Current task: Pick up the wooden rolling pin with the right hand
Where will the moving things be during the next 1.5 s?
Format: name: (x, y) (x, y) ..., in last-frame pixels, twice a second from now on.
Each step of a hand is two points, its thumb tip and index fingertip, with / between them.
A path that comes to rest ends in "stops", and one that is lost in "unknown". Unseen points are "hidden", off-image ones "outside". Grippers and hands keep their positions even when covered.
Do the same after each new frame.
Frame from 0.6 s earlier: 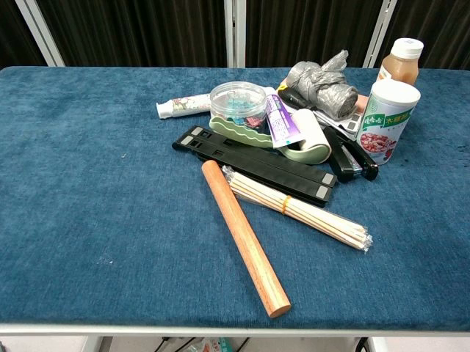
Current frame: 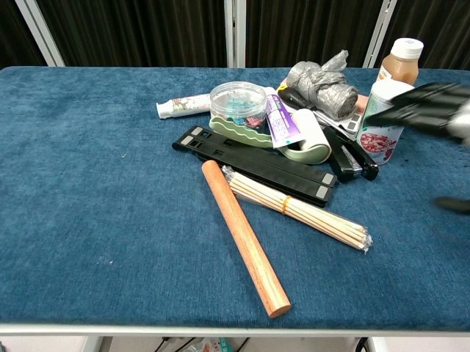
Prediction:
wooden rolling pin: (245, 237) (245, 237) (242, 237) (126, 160)
right robot hand: (435, 202)/(365, 121) (280, 243)/(192, 214) (248, 232)/(224, 237) (162, 154)/(122, 143)

